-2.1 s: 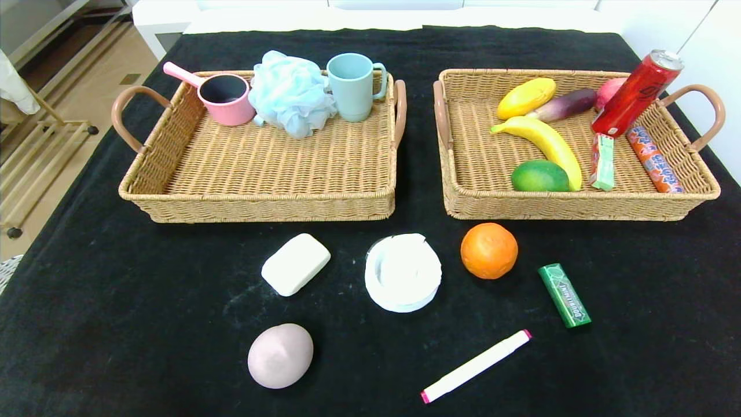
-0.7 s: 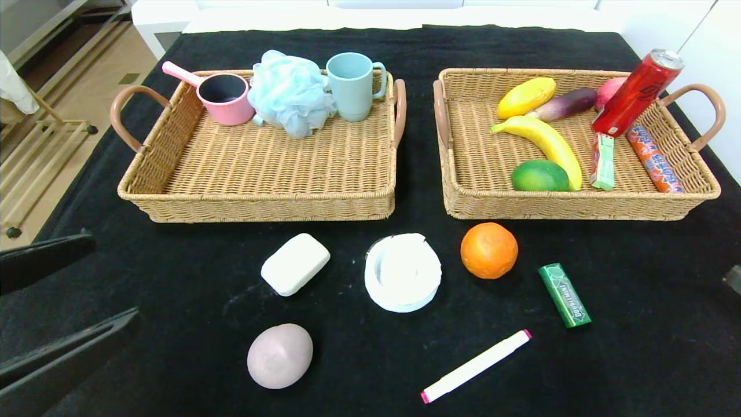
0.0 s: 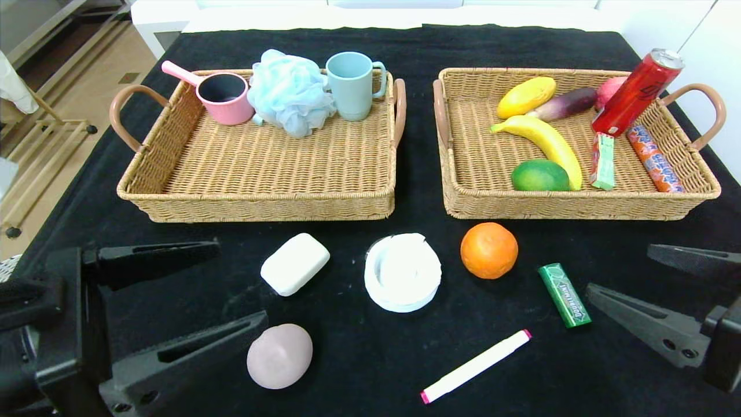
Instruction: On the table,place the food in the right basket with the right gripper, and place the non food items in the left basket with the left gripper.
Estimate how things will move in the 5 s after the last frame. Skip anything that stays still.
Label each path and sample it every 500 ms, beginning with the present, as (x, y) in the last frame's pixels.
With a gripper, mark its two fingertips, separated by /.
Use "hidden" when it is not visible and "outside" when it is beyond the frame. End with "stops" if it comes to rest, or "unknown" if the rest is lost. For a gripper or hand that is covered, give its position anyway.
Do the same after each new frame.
green gum pack: (565, 295) (565, 295) (565, 295) (565, 295) (565, 295) (564, 295) (559, 296) (556, 296) (561, 292) (571, 278) (578, 228)
robot's left gripper: (213, 248)/(254, 319) (218, 255)/(259, 327) (214, 256)/(256, 327) (208, 258)/(249, 335) (197, 255)/(237, 336) (195, 255)/(235, 337) (196, 260)/(235, 344) (194, 261)/(233, 346) (196, 263)/(235, 349) stops
robot's right gripper: (596, 289)/(654, 250) (596, 299)/(660, 264) (626, 313)/(701, 292) (575, 309)/(644, 290) (539, 304)/(604, 288) (534, 303)/(589, 289) (551, 302)/(570, 297) (552, 303)/(571, 298) (555, 303)/(574, 298) (562, 287)/(582, 282) (572, 235)/(593, 231)

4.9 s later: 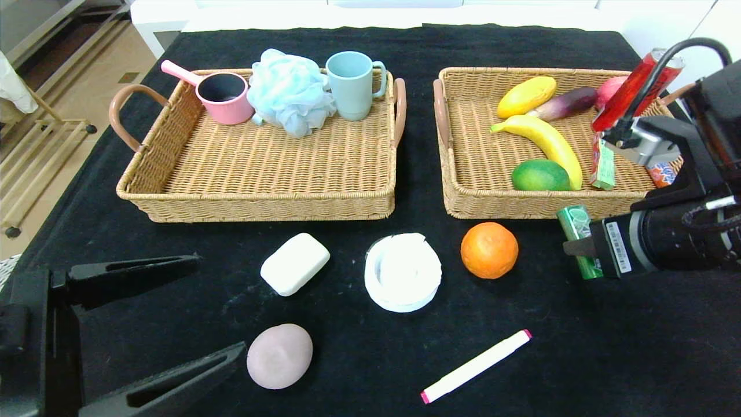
green gum pack: (581, 242) (568, 189) (542, 163) (515, 140) (492, 130) (485, 154) stops
robot's left gripper: (196, 265)/(236, 352) (199, 266)/(236, 356) (196, 260)/(234, 348) (195, 259)/(233, 346) (190, 255)/(227, 344) (188, 255)/(225, 346) (188, 257)/(226, 347) (190, 256)/(228, 345) (186, 252)/(226, 340) stops
robot's right gripper: (572, 253)/(593, 248) (556, 192)/(577, 189) (524, 133)/(544, 134) (499, 120)/(517, 122) (481, 127)/(506, 129) (472, 132)/(517, 134) (490, 147)/(550, 146) (494, 198)/(566, 194) (474, 223)/(549, 223) (461, 238)/(532, 239) (456, 243)/(525, 244)

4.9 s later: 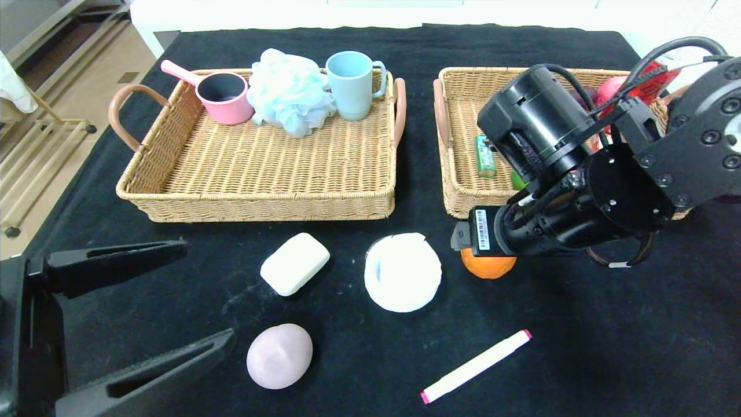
orange: (489, 250) (489, 250) (489, 250) (489, 250) (490, 250) (494, 245) (516, 239) (539, 208) (533, 166) (513, 134) (500, 124)
robot's left gripper: (184, 251)/(224, 339) (181, 249)/(221, 339) (180, 250)/(220, 339) (179, 249)/(220, 339) (181, 250)/(221, 340) (184, 253)/(225, 343) (184, 258)/(222, 355) (176, 255)/(212, 355) (168, 250)/(204, 351) stops
robot's right gripper: (458, 243)/(527, 243) (458, 245)/(526, 246) (456, 244)/(522, 246) (462, 246)/(510, 248) (463, 247)/(509, 248) (463, 245)/(509, 246) (485, 236)/(536, 238) (508, 208)/(562, 206) (494, 151)/(544, 152) (483, 120)/(529, 123) (470, 110)/(514, 113)

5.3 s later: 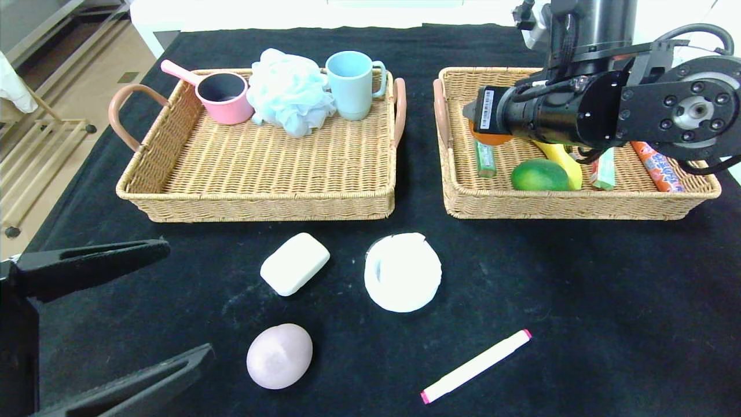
green gum pack: (485, 154) (485, 154) (490, 154) (495, 154) (501, 154) stops
orange: (493, 119) (490, 123) (478, 139) stops
robot's left gripper: (166, 251)/(201, 354) (163, 251)/(198, 356) (160, 253)/(195, 359) (160, 254)/(195, 361) (164, 255)/(199, 361) (159, 250)/(195, 355) (158, 246)/(201, 338) (163, 249)/(216, 322) (153, 255)/(212, 316) (184, 265)/(246, 314) (227, 248)/(287, 290)
robot's right gripper: (471, 110)/(513, 113) (469, 112)/(511, 115) (465, 112)/(516, 116) (462, 117)/(519, 121) (464, 156)/(529, 152) (466, 177)/(535, 169) (500, 261)/(560, 226) (523, 310)/(573, 253) (545, 329)/(588, 268) (555, 320)/(597, 261) (556, 318)/(598, 260)

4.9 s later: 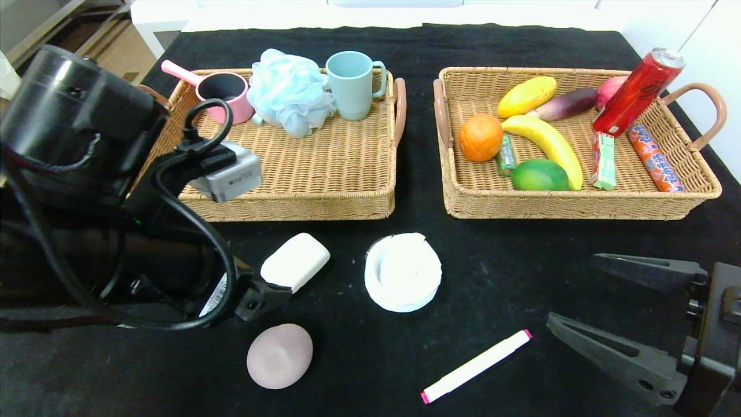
white soap bar: (295, 264) (295, 264) (295, 264) (295, 264) (294, 264) (296, 259) (297, 255) (299, 239) (300, 175) (312, 142) (324, 134)
robot's left gripper: (222, 249)/(283, 292) (261, 246)/(314, 285) (268, 240)/(320, 278) (268, 244)/(320, 280) (278, 252)/(311, 275) (280, 253)/(309, 274) (279, 248)/(308, 268) (275, 233)/(308, 255) (273, 166)/(311, 180) (287, 135)/(324, 145) (303, 129)/(337, 136)
robot's right gripper: (556, 318)/(597, 261) (558, 315)/(600, 258) (558, 315)/(600, 258) (557, 315)/(600, 259) (557, 316)/(599, 260) (555, 319)/(597, 263) (552, 322)/(595, 265) (553, 322)/(596, 265) (559, 310)/(602, 257) (562, 307)/(606, 255) (565, 305)/(610, 252)

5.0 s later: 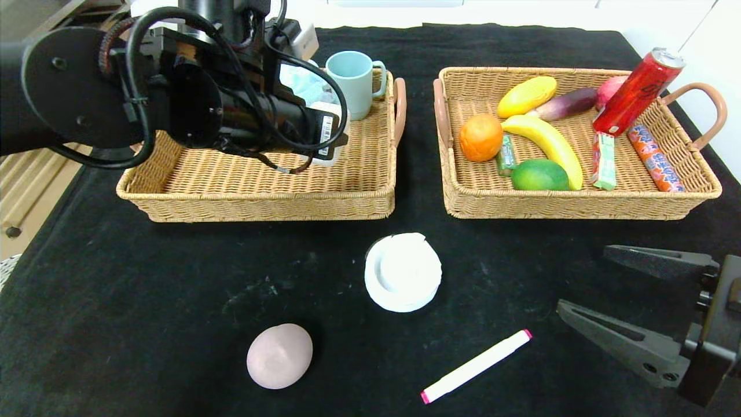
white soap bar: (324, 134) (331, 146) (344, 164) (350, 163) (350, 163) (350, 163) hidden hidden hidden hidden hidden
white round dish: (403, 272) (403, 272) (403, 272) (403, 272) (403, 272) (403, 272) (403, 272) (404, 274) (402, 272) (390, 261) (390, 261)
robot's left gripper: (303, 129)/(337, 136) (309, 140)/(342, 147) (304, 140)/(349, 150) (299, 147)/(355, 160) (294, 191)/(362, 194) (313, 228)/(383, 233) (327, 241)/(393, 249) (327, 244)/(392, 253) (340, 247)/(381, 253) (359, 250)/(363, 251) (359, 251)/(363, 252)

